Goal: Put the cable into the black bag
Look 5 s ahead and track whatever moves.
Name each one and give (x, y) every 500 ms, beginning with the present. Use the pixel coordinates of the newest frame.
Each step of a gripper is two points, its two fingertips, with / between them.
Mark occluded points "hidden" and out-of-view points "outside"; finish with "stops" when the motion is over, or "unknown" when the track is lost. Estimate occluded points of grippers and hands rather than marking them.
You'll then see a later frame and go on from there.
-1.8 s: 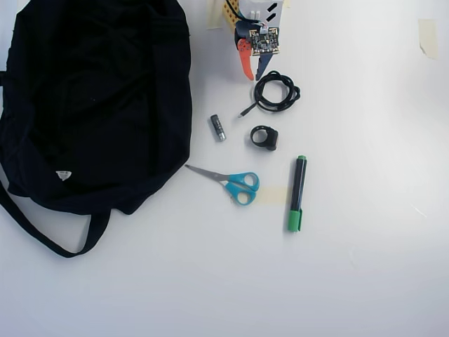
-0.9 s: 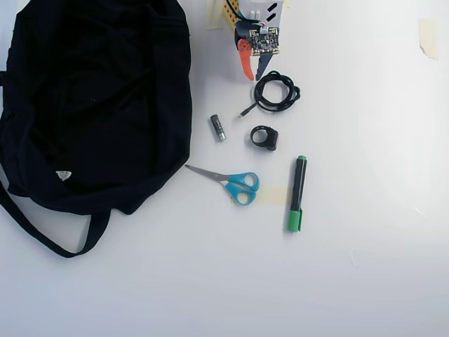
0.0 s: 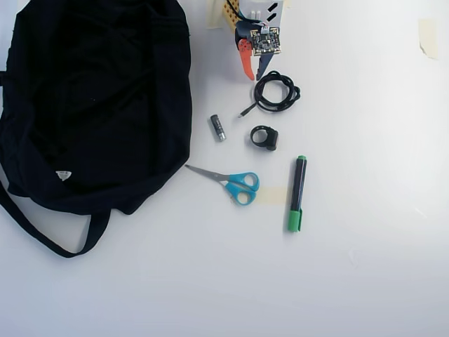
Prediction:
gripper: (259, 81)/(259, 81) (268, 90)/(268, 90) (286, 130)/(286, 130) (285, 190)/(285, 190) (284, 195)/(284, 195) (289, 158)/(289, 158) (296, 104)/(295, 104) (287, 84)/(287, 84) (282, 82)/(282, 82) (279, 88)/(272, 94) (277, 91)/(259, 107)

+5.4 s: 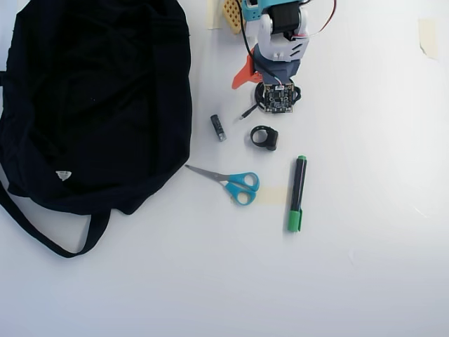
coiled black cable: (275, 94) (275, 94) (275, 94) (281, 96) (294, 100) (297, 98) (281, 90) (216, 86) (134, 75) (100, 83) (100, 88)
gripper: (277, 98)/(258, 113) (277, 101)/(258, 116) (278, 104)/(260, 119) (278, 103)/(277, 104) (284, 106)/(284, 107) (294, 104)/(293, 105) (268, 103)/(266, 104) (210, 102)/(208, 102) (127, 61)/(125, 60) (102, 76)/(82, 60) (240, 99)/(240, 99)

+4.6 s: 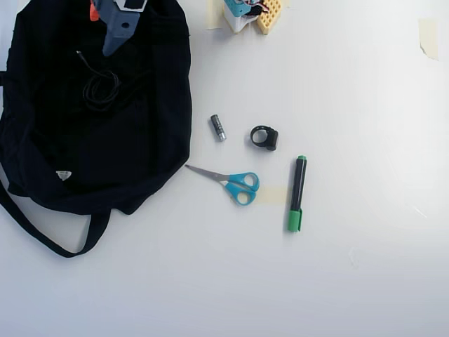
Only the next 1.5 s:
gripper: (110, 71)/(86, 53) (247, 95)/(247, 95) (255, 89)/(255, 89) (254, 82)/(254, 82)

